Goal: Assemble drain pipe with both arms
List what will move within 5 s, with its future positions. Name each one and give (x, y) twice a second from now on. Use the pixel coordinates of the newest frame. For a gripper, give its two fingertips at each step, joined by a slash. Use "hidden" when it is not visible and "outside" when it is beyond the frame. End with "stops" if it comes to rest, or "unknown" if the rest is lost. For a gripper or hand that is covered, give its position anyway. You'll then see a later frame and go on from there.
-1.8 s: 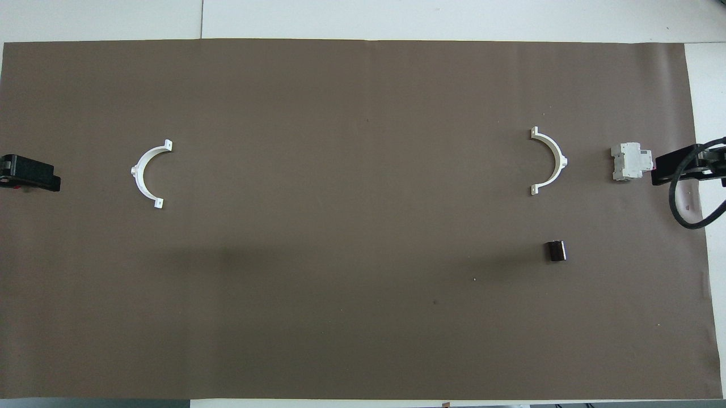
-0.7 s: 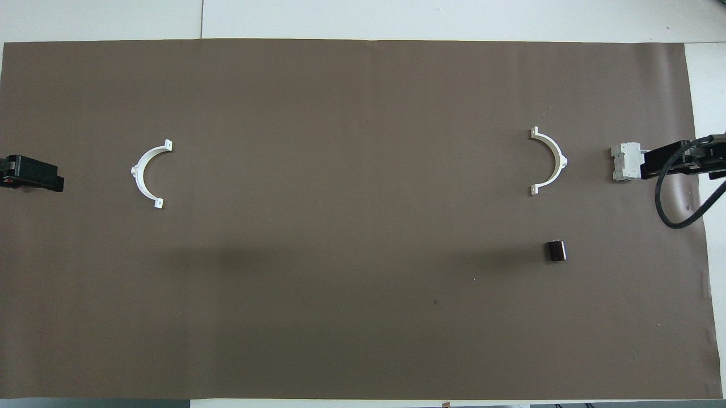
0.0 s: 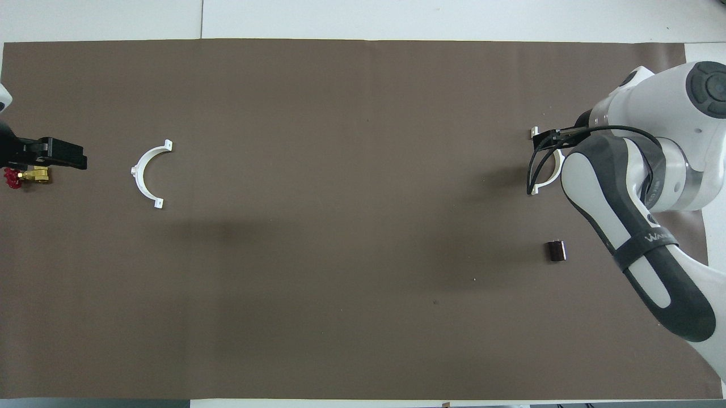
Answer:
white half-ring pipe clamp: (151, 173) (151, 173) (151, 173) (151, 173) (153, 168) (149, 161) (137, 162) (137, 163) (180, 162) (225, 162) (270, 161)
white half-ring pipe clamp: (549, 161) (549, 161) (549, 161) (549, 161) (547, 161) (526, 141) (378, 163) (358, 173) (353, 176) (348, 179) (344, 181)
robot's left gripper: (80, 161)/(24, 163) (143, 160)/(98, 159) (161, 164)/(121, 163) (152, 165)/(115, 166) (141, 166)/(132, 166) (137, 159)/(128, 159) (124, 160)/(115, 160) (123, 161)/(114, 162) (136, 161)/(126, 160) (176, 157)/(167, 158) (255, 161)/(246, 162)
robot's right gripper: (583, 141)/(540, 145) (587, 149)/(549, 154) (575, 154)/(544, 157) (569, 158)/(545, 160) (562, 158)/(553, 159) (543, 139)/(534, 140) (391, 159)/(382, 159) (374, 169)/(366, 170) (362, 176)/(353, 177) (370, 169)/(349, 172) (472, 128)/(426, 133)

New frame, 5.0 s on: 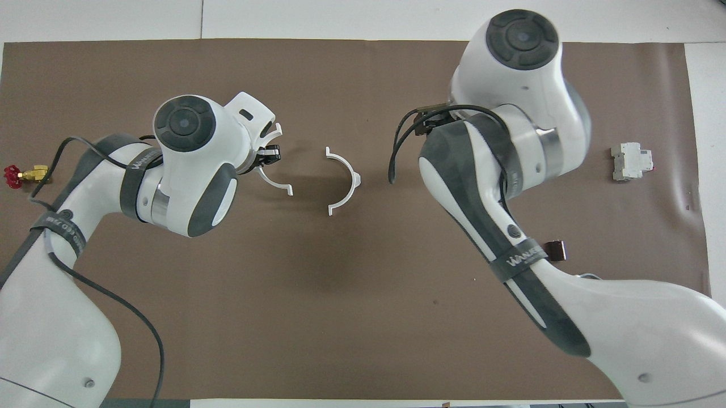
white half-ring pipe clamp: (271, 161) (295, 167) (307, 173) (312, 178) stops
robot's left gripper: (258, 161)/(249, 162) (290, 167)/(282, 168) (297, 172)/(288, 173) (298, 176)/(290, 177) (301, 179)/(293, 179) (302, 179)/(294, 179) (303, 178)/(294, 178) (318, 181)/(290, 180) (302, 163)/(261, 163) (225, 153)/(180, 153) (124, 166)/(72, 169)
robot's right gripper: (477, 127)/(431, 132) (649, 143)/(586, 145) (699, 170)/(632, 170) (689, 190)/(625, 191) (690, 185)/(625, 186) (691, 185)/(627, 187) (711, 187)/(647, 186) stops

